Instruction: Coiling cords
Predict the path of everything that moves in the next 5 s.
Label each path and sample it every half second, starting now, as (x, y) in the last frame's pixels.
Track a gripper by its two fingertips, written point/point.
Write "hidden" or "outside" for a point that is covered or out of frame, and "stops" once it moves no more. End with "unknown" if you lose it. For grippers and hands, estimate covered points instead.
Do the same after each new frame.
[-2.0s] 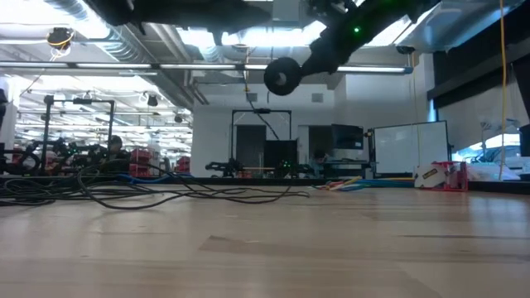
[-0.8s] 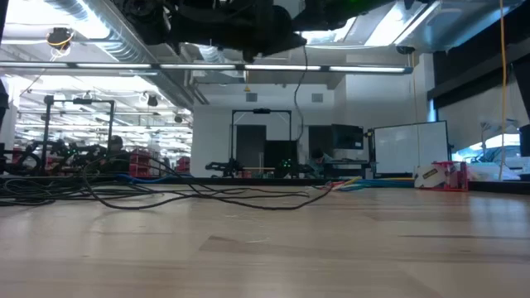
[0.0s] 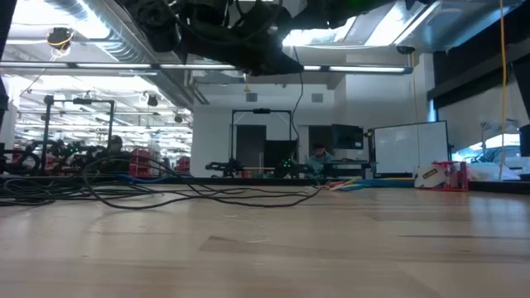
black spool: (275, 22) (280, 17) (284, 13) (292, 13) (298, 20) (297, 38) (297, 55) (285, 50) (272, 40) (273, 32) (272, 32)
black cord: (181, 176) (177, 176) (174, 175) (171, 175) (166, 175) (166, 175) (166, 175) (170, 176) (174, 177) (167, 177) (164, 177)
robot's left gripper: (302, 81)/(302, 81) (294, 94)/(296, 95) (292, 96)/(296, 98) (283, 113)/(283, 113) (260, 109)/(260, 109) (246, 69)/(246, 69) (260, 18)/(260, 18) (277, 18)/(277, 18) (299, 37)/(299, 37) (290, 67)/(292, 67) (268, 81)/(270, 81)
robot's right gripper: (286, 22)/(286, 22) (291, 19)/(291, 19) (297, 16)/(297, 16) (304, 6)/(304, 6) (316, 31)/(316, 31) (328, 52)/(328, 52) (316, 65)/(316, 65) (297, 65)/(297, 65) (289, 47)/(289, 47) (287, 38)/(287, 38) (288, 41)/(288, 41)

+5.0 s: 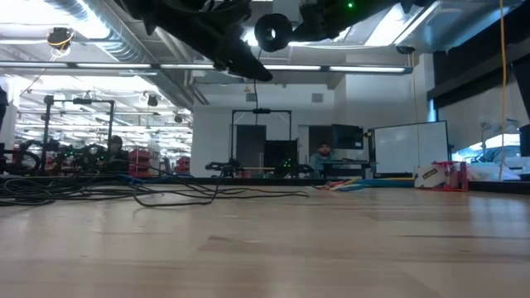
black spool: (272, 32) (272, 32) (273, 35) (275, 32) (277, 29) (278, 26) (278, 41) (278, 45) (278, 50) stops
robot's left gripper: (268, 81)/(270, 81) (271, 79)/(273, 77) (260, 70)/(262, 68) (258, 67)/(260, 65) (261, 77)/(264, 73) (261, 84)/(264, 83) (254, 92)/(257, 92) (257, 100)/(261, 99) (284, 125)/(289, 124) (295, 128)/(301, 125) (297, 127)/(300, 126)
robot's right gripper: (288, 41)/(288, 41) (287, 41)/(287, 41) (288, 43)/(288, 43) (290, 55)/(290, 55) (290, 55)/(290, 55) (289, 38)/(290, 38) (290, 51)/(290, 51) (291, 57)/(291, 57) stops

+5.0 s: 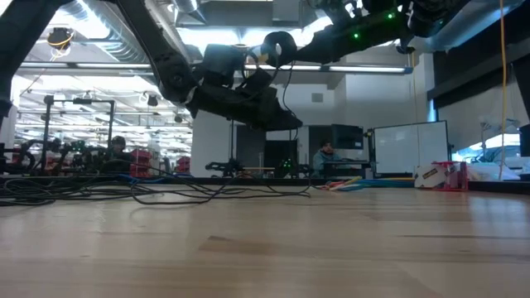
black cord: (170, 180) (167, 180) (164, 180) (160, 177) (158, 175) (161, 175) stops
robot's left gripper: (297, 127)/(300, 126) (285, 139)/(285, 139) (253, 137)/(253, 137) (230, 82)/(230, 82) (246, 21)/(246, 21) outside (307, 8)/(308, 8) (316, 39)/(317, 39) (299, 58)/(299, 58) (311, 15)/(312, 15) (311, 70)/(312, 71)

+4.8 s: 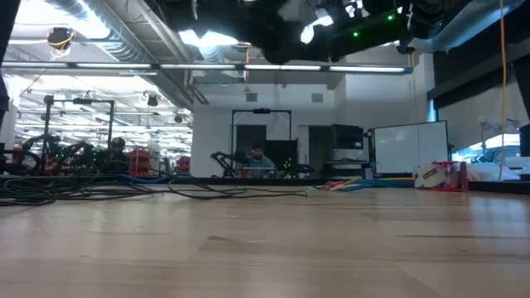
black spool: (279, 46) (279, 44) (278, 43) (278, 42) (278, 42) (278, 41) (278, 41) (277, 41) (277, 46) (276, 54) (276, 62)
robot's left gripper: (312, 56)/(312, 56) (299, 77)/(300, 77) (299, 63)/(303, 68) (296, 46)/(301, 56) (278, 42)/(285, 44) (285, 73)/(291, 73) (289, 82)/(294, 82) (271, 113)/(272, 113) (246, 117)/(246, 117) (234, 62)/(234, 62) (245, 32)/(246, 32)
robot's right gripper: (290, 55)/(290, 55) (290, 55)/(290, 55) (290, 52)/(290, 52) (290, 52)/(290, 52) (290, 54)/(290, 54) (290, 53)/(290, 53) (290, 54)/(290, 54) (289, 52)/(289, 52) (289, 56)/(289, 56) (290, 60)/(290, 60) (289, 72)/(289, 72)

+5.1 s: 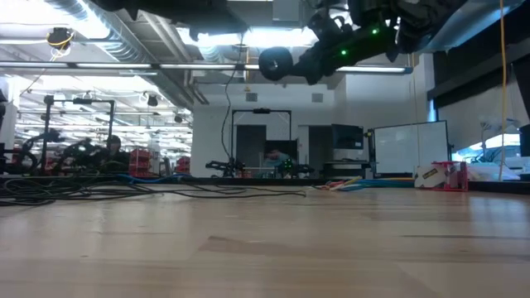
black spool: (276, 64) (275, 64) (272, 62) (270, 55) stops
robot's left gripper: (248, 27)/(248, 27) (282, 34)/(282, 34) (292, 73)/(292, 73) (278, 104)/(278, 104) (270, 101)/(273, 104) (271, 108)/(275, 107) (283, 120)/(288, 119) (283, 121)/(285, 120) (283, 116)/(286, 115) (286, 125)/(289, 125) (262, 144)/(262, 144)
robot's right gripper: (289, 74)/(289, 74) (287, 75)/(287, 75) (284, 72)/(284, 72) (281, 63)/(281, 63) stops

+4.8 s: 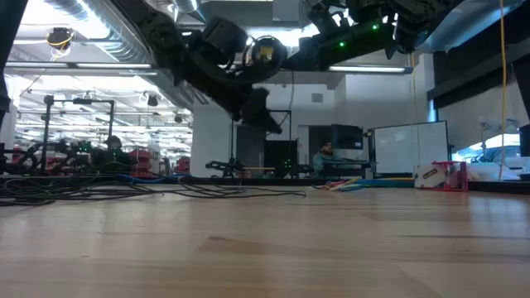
black spool: (269, 56) (268, 58) (268, 58) (268, 58) (268, 61) (272, 61) (275, 90) (276, 152) (261, 176) (264, 180) (265, 180)
black cord: (166, 178) (161, 178) (154, 177) (154, 175) (156, 174) (159, 175) (161, 175) (162, 173) (178, 170) (181, 172) (171, 187)
robot's left gripper: (277, 134)/(278, 134) (247, 142)/(247, 142) (225, 93)/(226, 93) (224, 51)/(224, 51) (257, 23)/(257, 23) (289, 35)/(289, 34) (285, 27)/(285, 27) (282, 27)/(287, 25) (274, 48)/(280, 48) (267, 61)/(273, 62) (251, 79)/(254, 79)
robot's right gripper: (281, 66)/(281, 66) (280, 68)/(280, 68) (279, 68)/(279, 68) (280, 69)/(280, 69) (281, 71)/(281, 71) (281, 69)/(281, 69) (281, 69)/(281, 69) (281, 69)/(281, 69) (282, 78)/(283, 78) (293, 97)/(297, 94) (314, 133)/(313, 128)

